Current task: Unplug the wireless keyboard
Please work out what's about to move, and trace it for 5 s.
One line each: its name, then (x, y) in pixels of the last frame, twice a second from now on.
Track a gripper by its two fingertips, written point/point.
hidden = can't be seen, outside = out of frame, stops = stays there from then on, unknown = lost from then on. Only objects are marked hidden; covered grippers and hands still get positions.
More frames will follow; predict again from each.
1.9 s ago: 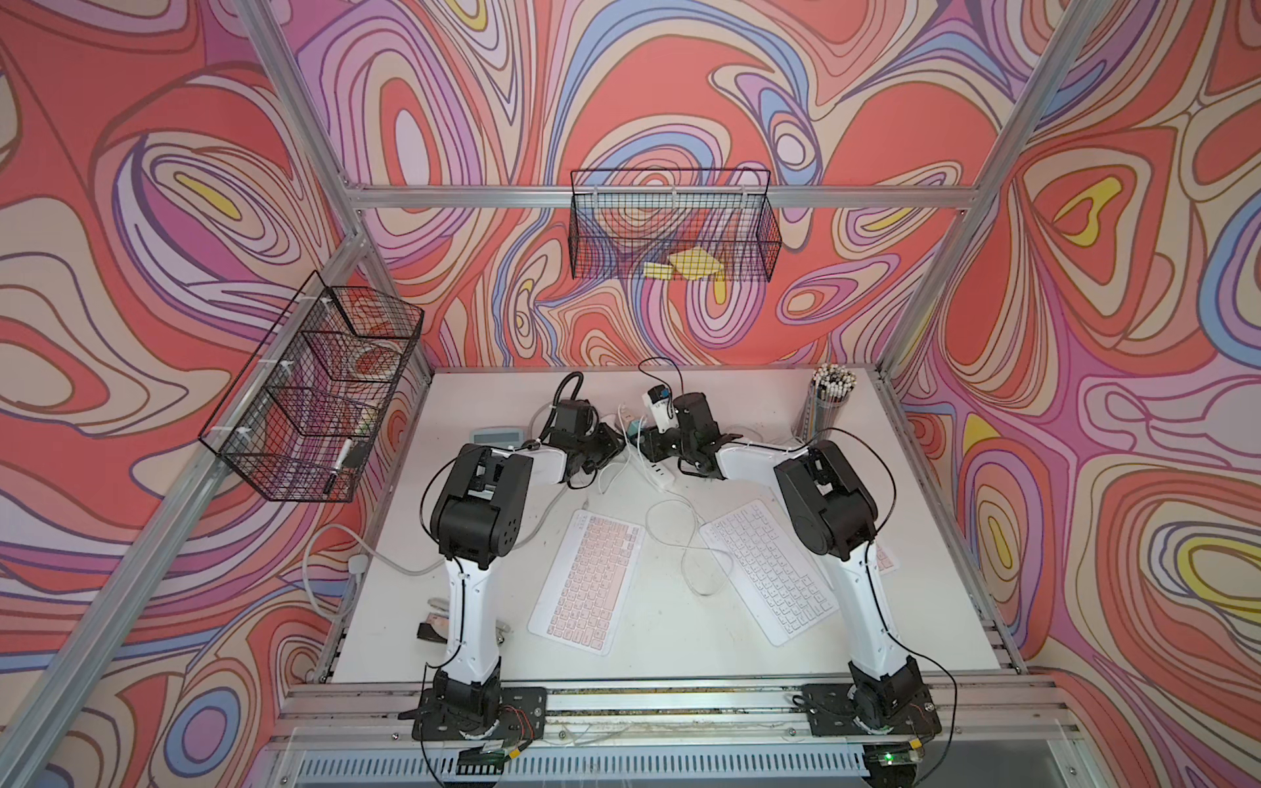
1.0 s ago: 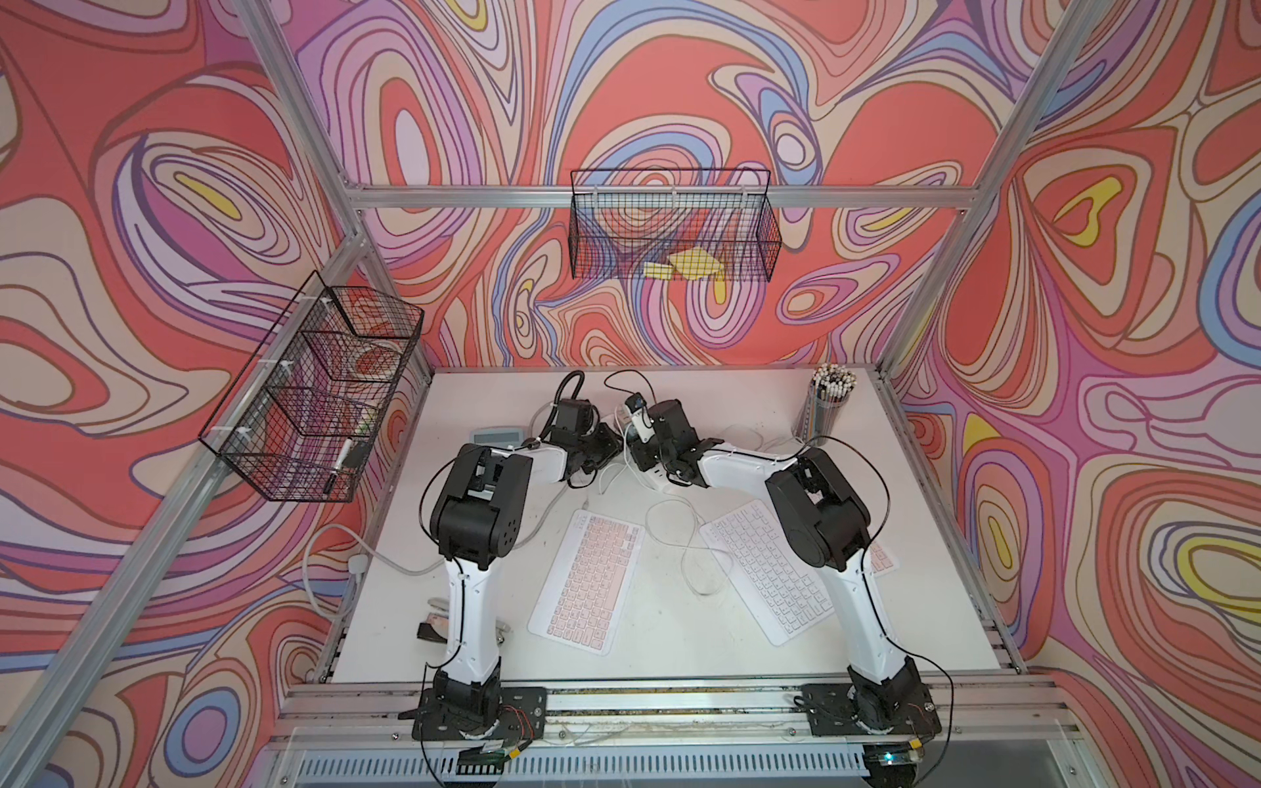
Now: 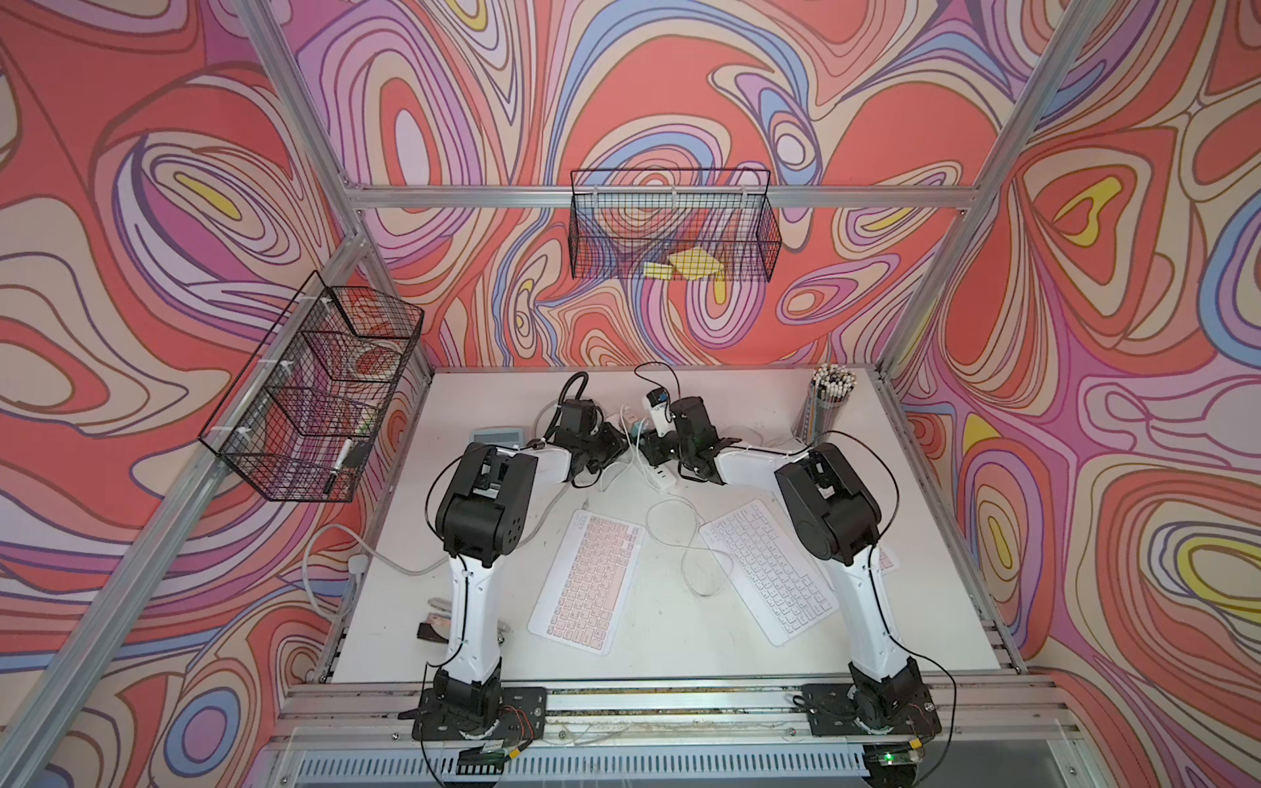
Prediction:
teal charger plug: (640, 437) (640, 437) (640, 437) (646, 441) (644, 437) (644, 437) (644, 437) (652, 445) (680, 445) stops
robot's left gripper: (625, 451)/(633, 443) (624, 452)/(632, 445) (626, 453)/(634, 447) (633, 459)/(641, 453) (631, 455)/(638, 449) (630, 455)/(638, 449) (630, 455)/(638, 449) (631, 454)/(639, 447) (621, 452)/(632, 444) (620, 421)/(632, 412) (653, 433)/(663, 429)
robot's right gripper: (631, 442)/(640, 438) (630, 445)/(639, 439) (631, 447)/(641, 440) (642, 450)/(650, 447) (641, 444)/(649, 442) (637, 448)/(645, 442) (633, 446)/(642, 439) (647, 456)/(655, 450) (675, 453)/(682, 450) stops

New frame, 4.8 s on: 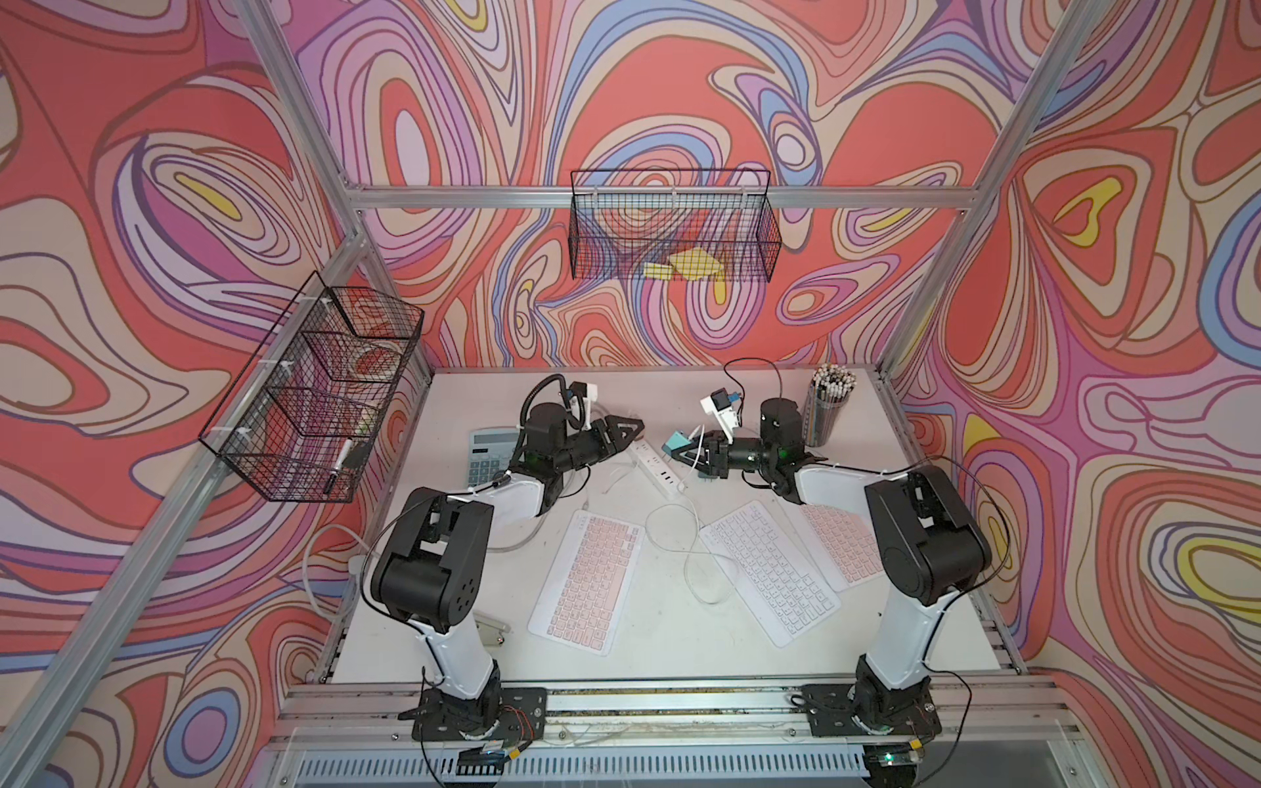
robot's left gripper: (634, 431)/(644, 424) (665, 433)/(674, 432) (670, 434)/(678, 434) (684, 439)/(689, 439) (681, 440)/(686, 441) (667, 440)/(675, 441) (660, 435)/(670, 438) (663, 442)/(674, 446) (664, 441)/(674, 445) (661, 447)/(672, 451) (660, 450)/(671, 455)
robot's right gripper: (673, 453)/(675, 449) (673, 454)/(674, 450) (673, 454)/(671, 451) (674, 457)/(671, 454) (672, 457)/(671, 454) (677, 461)/(684, 456) (696, 447)/(709, 445) (695, 423)/(706, 426) (669, 440)/(676, 444) stops

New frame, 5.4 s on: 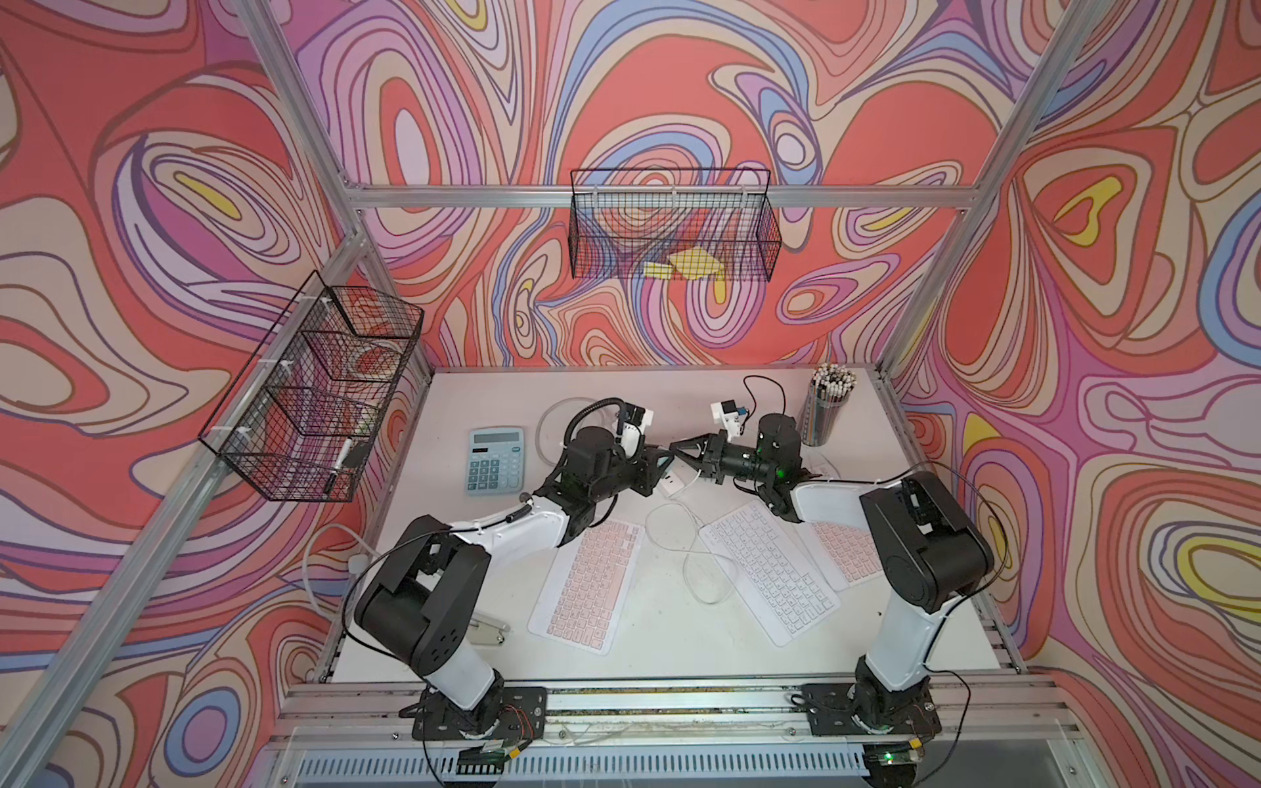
robot's left gripper: (663, 450)/(673, 455) (660, 465)/(670, 470) (654, 464)/(664, 468) (648, 467)/(658, 471) (645, 471)/(655, 474) (645, 461)/(655, 463) (642, 461)/(653, 462) (632, 479)/(644, 480) (638, 487)/(650, 488) (639, 484)/(653, 487) (639, 477)/(659, 481)
robot's right gripper: (673, 446)/(674, 447) (718, 427)/(719, 428) (710, 422)/(711, 424) (680, 431)/(682, 432) (672, 441)/(679, 444) (673, 438)/(689, 442) (684, 431)/(702, 435) (700, 439)/(718, 441) (705, 457)/(723, 458) (701, 477)/(718, 477) (697, 496)/(710, 493)

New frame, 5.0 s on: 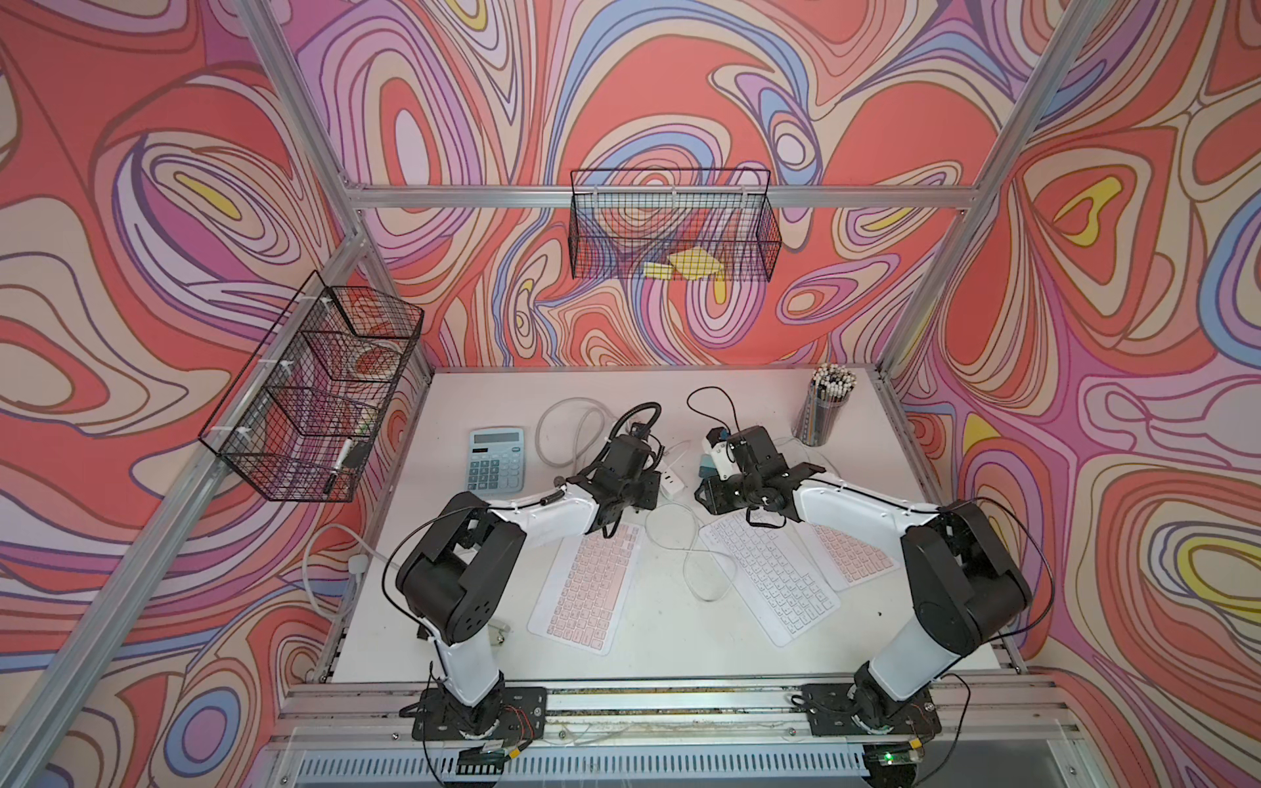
robot's left gripper: (639, 477)/(659, 481) (628, 501)/(648, 505) stops
robot's right gripper: (697, 496)/(710, 493) (702, 514)/(712, 510) (693, 524)/(704, 519) stops

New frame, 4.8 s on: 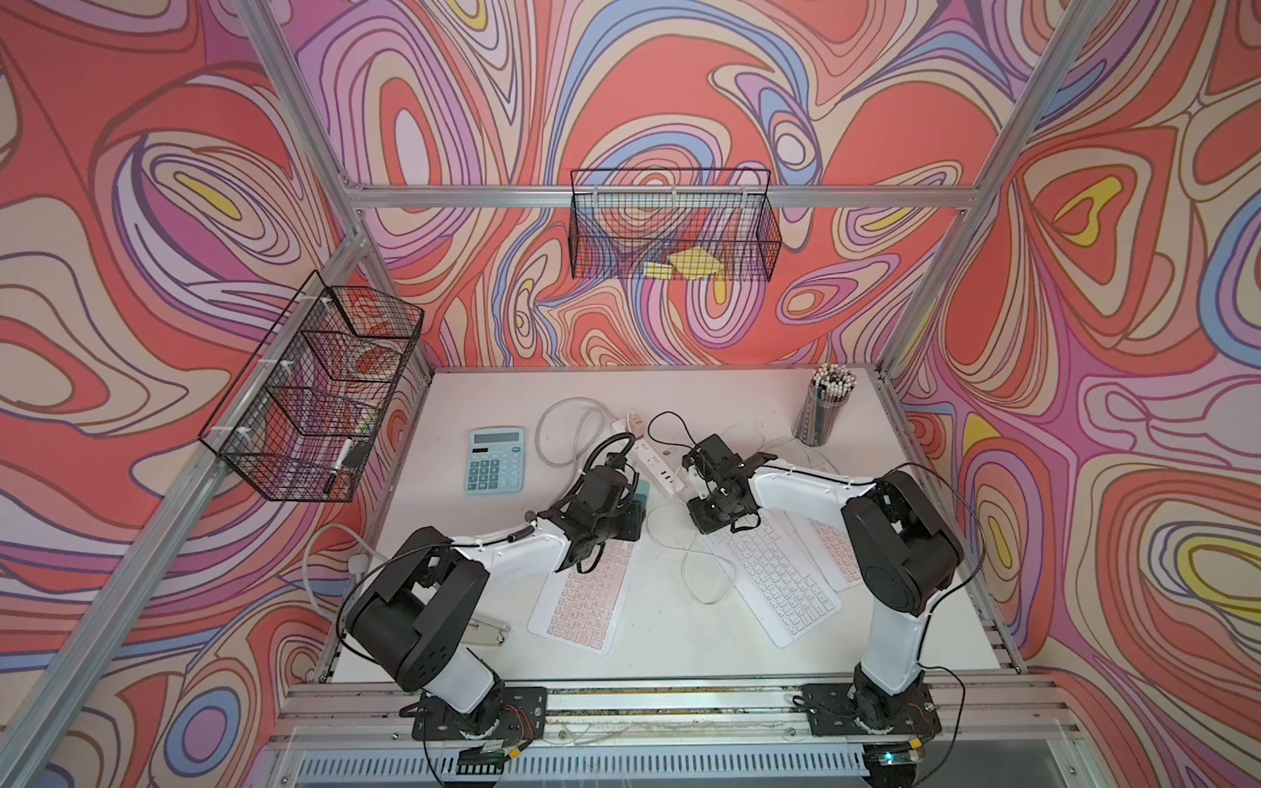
robot's left gripper: (627, 510)/(645, 512) (626, 510)/(644, 512) (632, 515)/(649, 519) (659, 519)/(671, 527) (659, 519)/(671, 527) (668, 523)/(680, 532) (726, 541)/(736, 557) (757, 565)/(766, 588) (751, 560)/(760, 583) (749, 567)/(758, 589) (747, 573)/(755, 592)

